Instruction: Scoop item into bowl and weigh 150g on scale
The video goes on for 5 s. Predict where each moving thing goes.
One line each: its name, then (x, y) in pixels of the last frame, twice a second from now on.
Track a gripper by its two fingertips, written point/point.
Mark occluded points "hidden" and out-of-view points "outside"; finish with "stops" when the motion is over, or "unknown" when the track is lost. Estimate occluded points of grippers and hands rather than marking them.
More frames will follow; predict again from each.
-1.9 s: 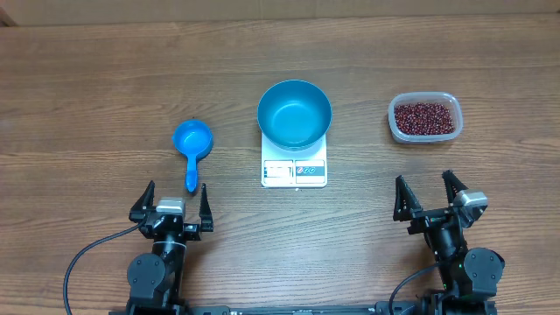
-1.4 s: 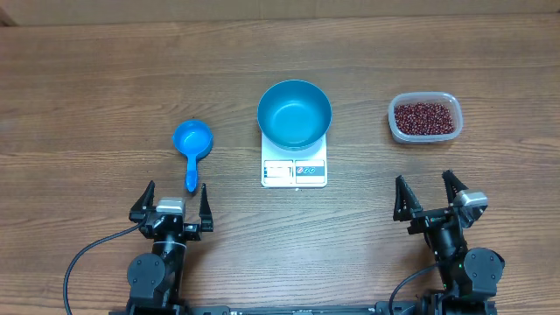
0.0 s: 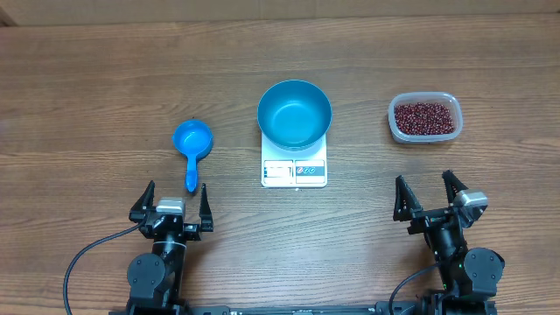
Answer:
robot's left gripper: (155, 183)/(203, 186) (155, 183)/(203, 186) (155, 183)/(203, 186) (148, 190)/(202, 200) (140, 166)/(197, 173) (181, 152)/(204, 153) (178, 158)/(211, 153) (184, 172)/(211, 168) (187, 174)/(214, 170) (198, 172)/(227, 166) (193, 169)/(224, 158)

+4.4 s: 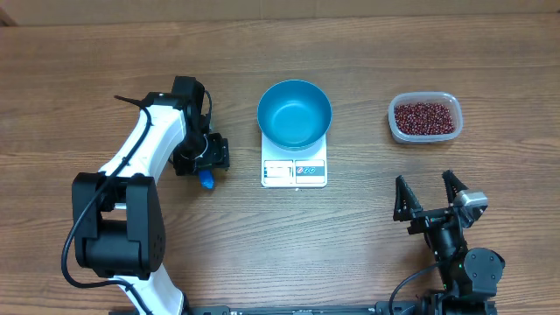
blue measuring scoop: (194, 148) (194, 147) (195, 145) (196, 144) (195, 142) (201, 133) (229, 98) (279, 98) (303, 97) (304, 96) (307, 99)
robot's left gripper: (199, 172)/(227, 167) (189, 170)/(227, 157) (191, 170)/(228, 156) (196, 163)/(215, 155) (197, 157)/(209, 151) (199, 150)/(203, 147) (231, 118)/(236, 115) (280, 119)/(283, 115) (313, 116)/(316, 111) stops
robot's right gripper: (400, 178)/(444, 172) (400, 178)/(444, 172) (400, 178)/(444, 172) (400, 178)/(444, 172) (400, 178)/(444, 172) (400, 178)/(444, 172) (400, 178)/(444, 172) (415, 169)/(459, 165) (385, 128)/(403, 134) (320, 129)/(344, 128) (305, 125)/(330, 128)

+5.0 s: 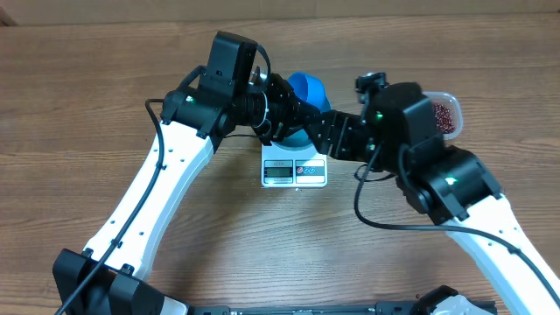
blue measuring scoop: (307, 99) (303, 98) (303, 98) (303, 99) (303, 99) (324, 101) (340, 102) hidden hidden (446, 108) (446, 108)
robot's left gripper: (314, 117)/(316, 111) (309, 115)/(312, 109) (309, 114)/(312, 109) (310, 115)/(312, 109) (310, 115)/(313, 109) (295, 125)/(318, 85) (278, 103)/(314, 85) (257, 119)/(298, 117) (278, 149)/(278, 149) (305, 161)/(305, 161) (317, 166)/(317, 166)
robot's right gripper: (305, 125)/(330, 128) (304, 122)/(318, 124) (307, 120)/(316, 121) (307, 119)/(314, 120) (311, 118)/(311, 118) (317, 119)/(317, 119) (383, 99)/(383, 99) (440, 97)/(440, 97) (450, 112)/(450, 112) stops

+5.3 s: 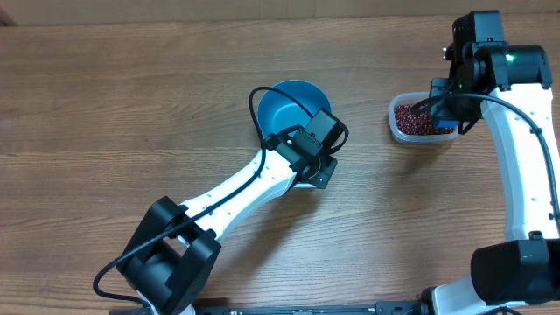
robot's left gripper: (316, 167)/(316, 167) (304, 164)/(304, 164) (302, 165)/(303, 165) (302, 169)/(302, 169) (302, 170)/(303, 170) (301, 169)/(301, 169) stops

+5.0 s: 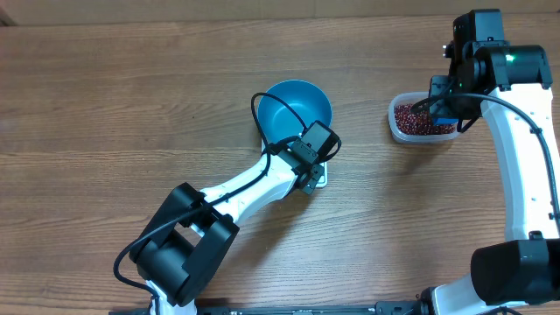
blue measuring scoop: (445, 105) (445, 105) (445, 102) (446, 97) (447, 91) (447, 85) stops
robot's left gripper: (298, 170)/(298, 170) (302, 166)/(303, 166) (296, 157)/(296, 157) (238, 21)/(238, 21) outside (187, 70)/(187, 70) (258, 154)/(258, 154) (273, 170)/(274, 170) (269, 179)/(270, 179) (264, 182)/(274, 185) (248, 174)/(289, 189)
robot's right gripper: (447, 108)/(447, 108) (447, 108)/(447, 108) (446, 105)/(447, 105) (445, 93)/(445, 93) stops

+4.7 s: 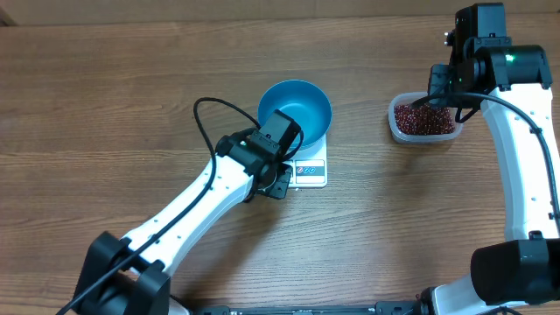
blue measuring scoop: (447, 86) (447, 86) (447, 86) hidden (452, 90) (446, 109) (444, 110) (438, 111) (432, 113) stops
robot's right gripper: (446, 94)/(446, 94) (446, 94)/(446, 94) (446, 94)/(447, 94) (444, 99)/(445, 99) (456, 95)/(456, 95) (444, 108)/(444, 108) (445, 109)/(445, 109) (430, 113)/(430, 113) (420, 118)/(420, 118) (416, 117)/(416, 117) (425, 114)/(425, 114)

